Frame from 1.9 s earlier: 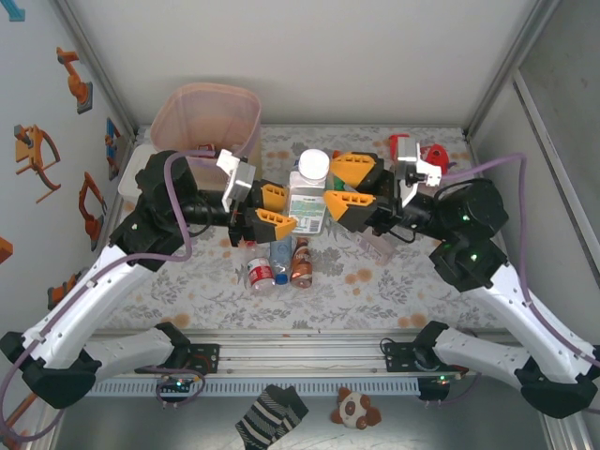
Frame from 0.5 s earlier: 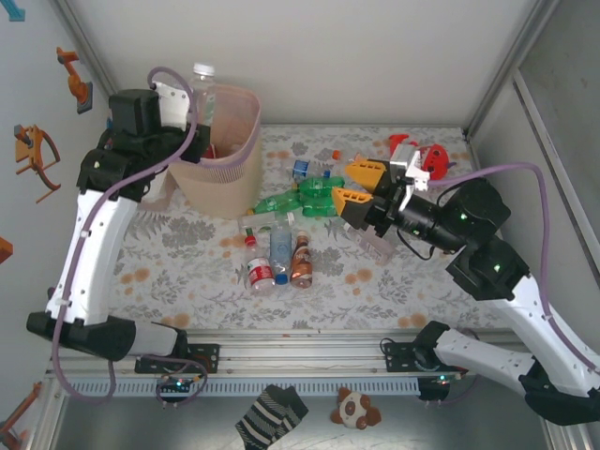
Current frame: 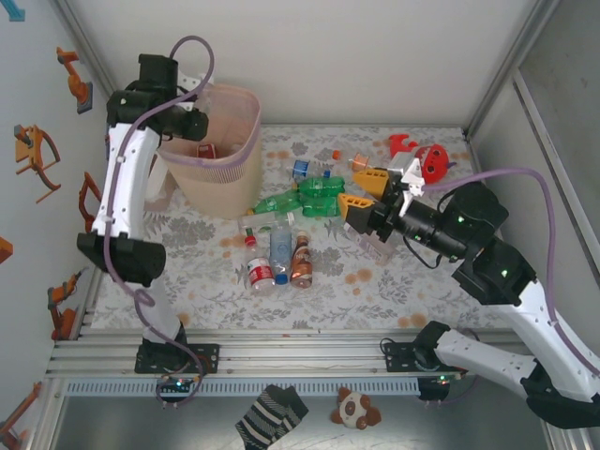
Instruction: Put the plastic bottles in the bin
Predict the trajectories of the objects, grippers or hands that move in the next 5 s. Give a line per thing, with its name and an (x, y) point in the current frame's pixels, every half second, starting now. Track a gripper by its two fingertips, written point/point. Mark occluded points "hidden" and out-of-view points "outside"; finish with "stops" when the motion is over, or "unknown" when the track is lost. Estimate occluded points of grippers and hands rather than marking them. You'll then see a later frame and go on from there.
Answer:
clear square bottle with green-white label: (196, 116) (199, 138) (200, 149) (197, 155) stops
clear square bottle with purple label: (369, 241) (369, 241) (369, 241) (369, 241) (369, 241) (369, 241) (369, 241) (366, 244) (361, 247) (356, 251) (352, 254)
robot's left gripper: (189, 124)/(201, 127) (191, 152)/(202, 155) (193, 161)/(204, 163) (192, 165)/(210, 168) (187, 140)/(210, 144) (191, 136)/(214, 139) (205, 145)/(226, 151) (225, 166)/(244, 180) (237, 177)/(254, 193) stops
robot's right gripper: (340, 196)/(354, 178) (342, 198)/(356, 180) (341, 197)/(355, 180) (347, 194)/(363, 180) (345, 199)/(362, 187) (347, 210)/(362, 199) (355, 217)/(368, 207) (363, 231)/(374, 222) (357, 236)/(370, 227) (348, 244)/(368, 229) (339, 246)/(360, 228)

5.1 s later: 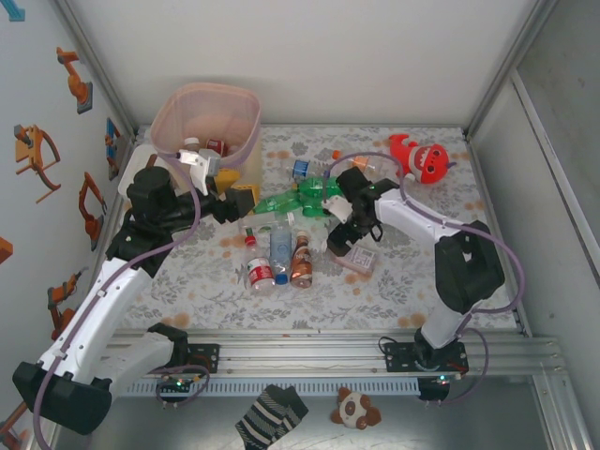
clear square bottle with purple label: (352, 255) (351, 256) (352, 256) (337, 227) (323, 198) (321, 185) (324, 186) (323, 181) (282, 138) (235, 100) (221, 101)
robot's left gripper: (239, 174)/(257, 189) (239, 174)/(257, 189) (242, 175)/(260, 190) (252, 174)/(268, 190) (271, 173)/(282, 195) (306, 181)/(304, 213) (322, 192)/(317, 217) (321, 193)/(317, 217) (278, 139)/(292, 158) (214, 99)/(237, 109) (206, 106)/(227, 113)
robot's right gripper: (336, 248)/(356, 228) (334, 263)/(350, 241) (336, 261)/(348, 244) (325, 237)/(338, 221) (313, 203)/(326, 186) (314, 190)/(319, 170) (319, 194)/(322, 171) (323, 202)/(329, 170) (336, 211)/(348, 178) (340, 210)/(358, 181) (342, 214)/(365, 189)

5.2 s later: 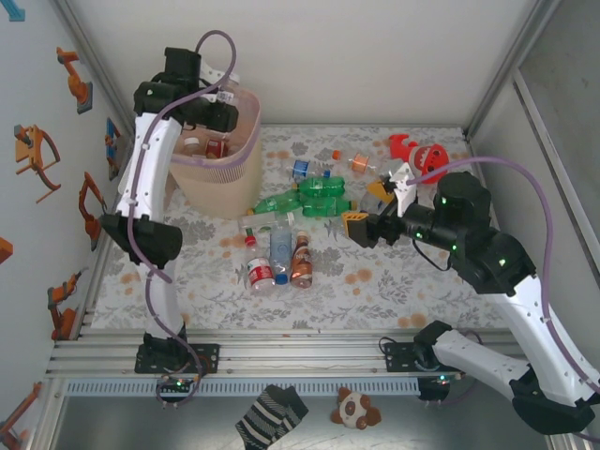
clear square bottle with purple label: (221, 107) (230, 132) (230, 143) hidden hidden hidden hidden hidden hidden hidden hidden
robot's left gripper: (212, 113)/(232, 120) (221, 145)/(239, 150) (224, 159)/(242, 164) (222, 157)/(242, 162) (211, 134)/(234, 140) (204, 127)/(229, 133) (196, 136)/(223, 143) (192, 143)/(220, 153) stops
robot's right gripper: (344, 216)/(367, 190) (344, 217)/(368, 192) (345, 219)/(368, 194) (346, 217)/(370, 193) (341, 217)/(366, 197) (326, 219)/(349, 212) (312, 228)/(334, 229) (301, 236)/(319, 239) (296, 243)/(311, 246) stops

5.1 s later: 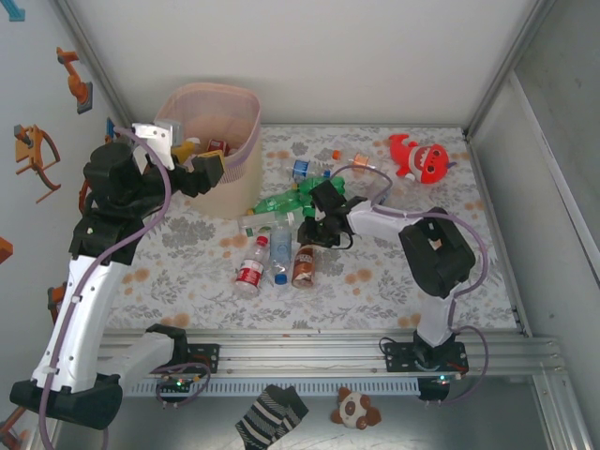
brown Nescafe bottle: (305, 262) (321, 241) (337, 221) (348, 205) (341, 206) (334, 199) (329, 187) (324, 174) (254, 110) (208, 97) (197, 100)
robot's left gripper: (194, 143)/(221, 154) (208, 141)/(231, 154) (235, 144)/(253, 164) (272, 160)/(282, 190) (317, 192)/(315, 227) (342, 218)/(335, 241) (341, 218)/(336, 238) (325, 180)/(330, 199) (249, 120)/(266, 127) (208, 111)/(226, 107) (192, 117)/(206, 106)
robot's right gripper: (301, 240)/(311, 242) (310, 215)/(320, 216) (332, 187)/(342, 186) (351, 177)/(361, 171) (342, 185)/(349, 174) (341, 191)/(345, 178) (340, 199)/(348, 174) (357, 202)/(372, 174) stops

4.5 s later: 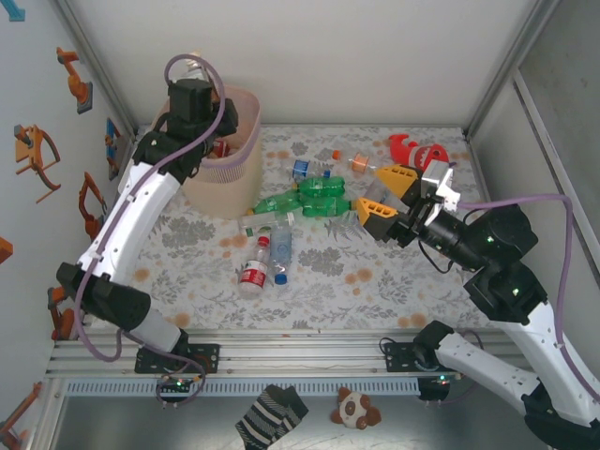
brown Nescafe bottle: (208, 97) (197, 100) (192, 125) (192, 138) (192, 145) (193, 149) (194, 152) stops
robot's left gripper: (209, 112)/(226, 107) (192, 116)/(207, 106) (195, 147)/(205, 136) (199, 160)/(209, 145) (192, 158)/(205, 136) (189, 131)/(208, 113) (201, 133)/(225, 126) (231, 162)/(254, 167) (239, 225)/(259, 231) (243, 253)/(263, 258) (240, 268)/(261, 272)
robot's right gripper: (359, 199)/(375, 173) (358, 200)/(375, 176) (365, 205)/(382, 181) (372, 209)/(390, 185) (373, 209)/(391, 185) (371, 207)/(388, 184) (357, 197)/(378, 178) (347, 195)/(367, 178) stops

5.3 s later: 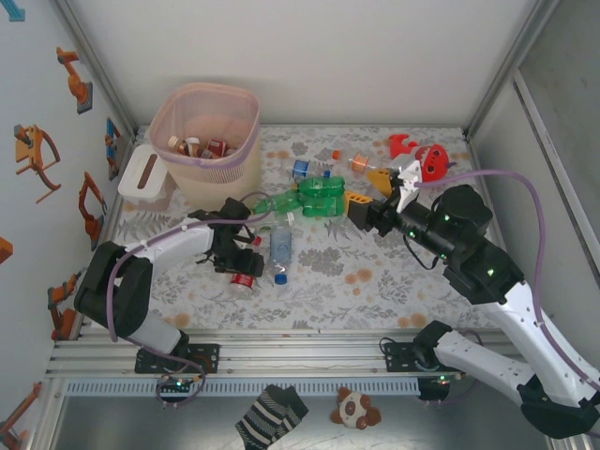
clear bottle with red label and red cap: (247, 268) (246, 267) (243, 260) (239, 221) (228, 165) (219, 132) (214, 120) (217, 120) (218, 134) (218, 143) (219, 144)
robot's left gripper: (237, 270)/(257, 274) (238, 271)/(257, 274) (237, 263)/(253, 265) (234, 223)/(251, 228) (217, 169)/(237, 177) (204, 117)/(225, 118) (207, 106)/(221, 94) (220, 127)/(229, 108) (220, 134)/(230, 108) (211, 105)/(217, 88) (227, 118)/(227, 117)
robot's right gripper: (346, 193)/(366, 176) (346, 193)/(366, 176) (346, 193)/(366, 176) (346, 193)/(366, 176) (346, 193)/(366, 176) (351, 195)/(372, 177) (359, 198)/(380, 181) (367, 200)/(388, 183) (370, 201)/(391, 185) (364, 200)/(385, 184) (363, 200)/(384, 184)

